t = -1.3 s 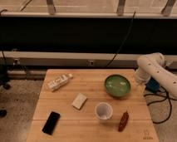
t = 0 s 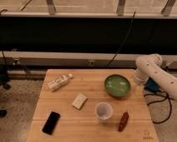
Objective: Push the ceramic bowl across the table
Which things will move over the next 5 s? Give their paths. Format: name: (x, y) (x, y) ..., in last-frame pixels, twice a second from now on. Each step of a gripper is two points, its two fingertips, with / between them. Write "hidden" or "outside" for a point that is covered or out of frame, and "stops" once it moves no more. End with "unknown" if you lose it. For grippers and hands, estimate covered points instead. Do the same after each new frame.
green ceramic bowl: (118, 86) (118, 86) (118, 86) (118, 86) (118, 86) (117, 86) (115, 86) (111, 87) (107, 88) (103, 89) (100, 91)
robot's right gripper: (136, 96)/(130, 80) (131, 94)/(126, 79) (125, 90)/(121, 80) (118, 88)/(116, 84) (112, 89)/(111, 85) (108, 90)/(106, 86) (105, 91)/(103, 87) (101, 92)/(99, 89) (97, 94)/(95, 91) (95, 96)/(92, 92) (90, 99)/(87, 95)

